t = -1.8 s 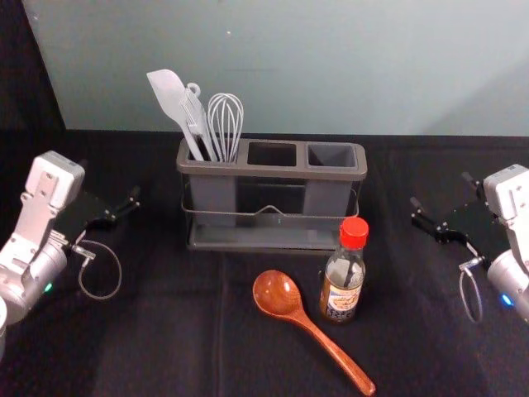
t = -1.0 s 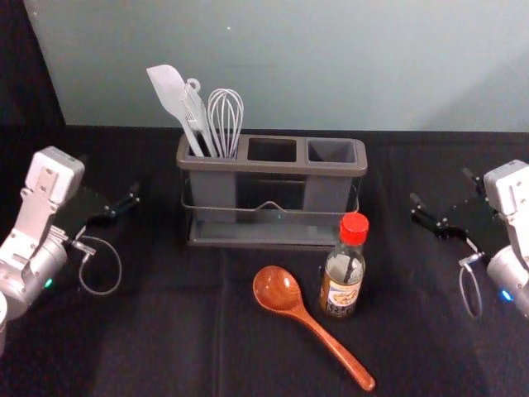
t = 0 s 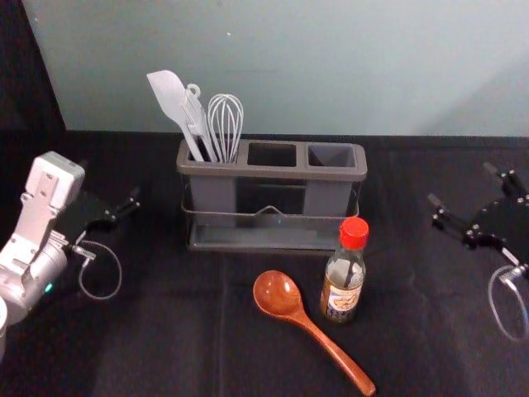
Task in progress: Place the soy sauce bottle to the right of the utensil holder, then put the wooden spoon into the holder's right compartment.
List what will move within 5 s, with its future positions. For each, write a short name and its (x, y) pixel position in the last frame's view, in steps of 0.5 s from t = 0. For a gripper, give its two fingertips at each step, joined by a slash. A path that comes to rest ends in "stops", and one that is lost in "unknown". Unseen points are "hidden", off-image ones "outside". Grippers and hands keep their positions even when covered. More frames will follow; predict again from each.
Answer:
soy sauce bottle with red cap: (343, 273) (343, 273) (343, 273) (343, 273) (343, 273) (343, 273) (343, 273) (344, 273) (389, 256) (435, 240) (417, 223)
robot's right gripper: (432, 201)/(484, 170) (431, 247)/(474, 208) (377, 302)/(408, 253) (355, 272)/(390, 227) (334, 253)/(370, 210) (324, 250)/(358, 208) (328, 244)/(354, 212) (336, 236)/(349, 220) (365, 227)/(379, 209) (436, 202)/(453, 187) (415, 178)/(431, 165)

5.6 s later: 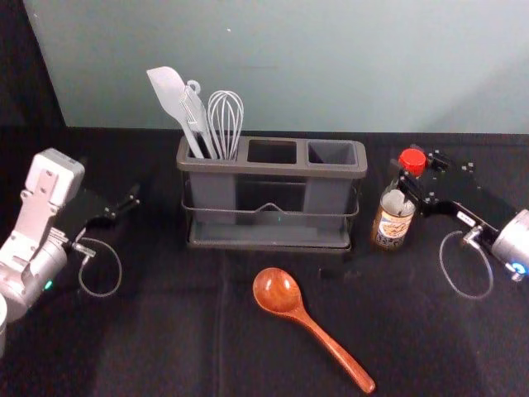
robot's right gripper: (392, 167)/(408, 155) (386, 166)/(401, 155) (384, 167)/(403, 153) (376, 174)/(413, 147) (379, 168)/(419, 137) (373, 164)/(414, 122) (292, 258)/(326, 212) (264, 310)/(296, 270) (259, 315)/(291, 277) (259, 308)/(291, 271) (256, 313)/(288, 276)

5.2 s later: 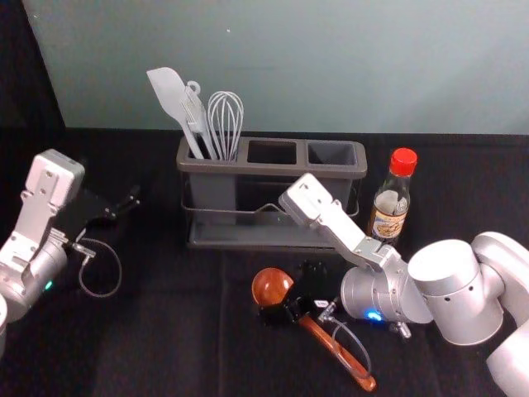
wooden spoon: (305, 320) (305, 320) (306, 319) (304, 273) (319, 186) (323, 122) (312, 81) (307, 74) (307, 90) (313, 113) (319, 135)
robot's right gripper: (256, 314)/(288, 276) (256, 313)/(287, 276) (258, 310)/(285, 278) (252, 269)/(281, 234) (277, 172)/(311, 130) (288, 78)/(327, 37) (272, 42)/(311, 6) (262, 43)/(300, 9) (266, 66)/(303, 34) (284, 98)/(317, 69) (302, 120)/(334, 91)

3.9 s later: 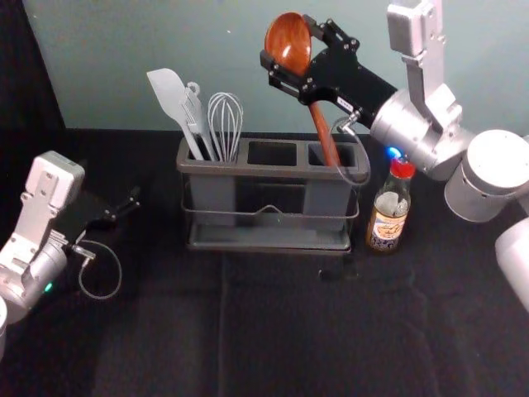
wooden spoon: (306, 86) (312, 108) (318, 130) (323, 149) (324, 154) (324, 159) (327, 159) (335, 159) (351, 156) stops
robot's right gripper: (264, 59)/(301, 27) (277, 93)/(310, 63) (300, 117)/(333, 87) (309, 139)/(340, 109) (307, 150)/(338, 120) (308, 151)/(339, 121) (306, 156)/(343, 119) (315, 137)/(356, 100) (360, 101)/(411, 67) (465, 100)/outside (486, 163)/outside

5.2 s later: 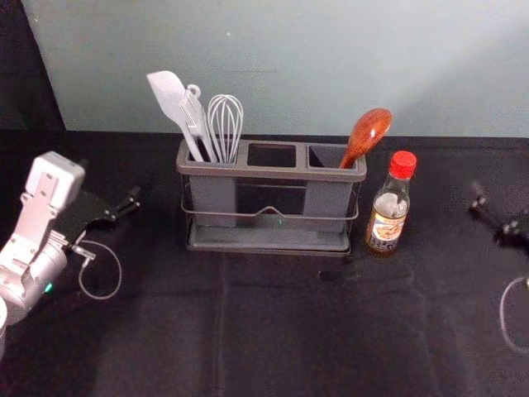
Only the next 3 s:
robot's right gripper: (470, 192)/outside (423, 242)/(477, 223) (408, 255)/(459, 237) (400, 256)/(450, 237) stops

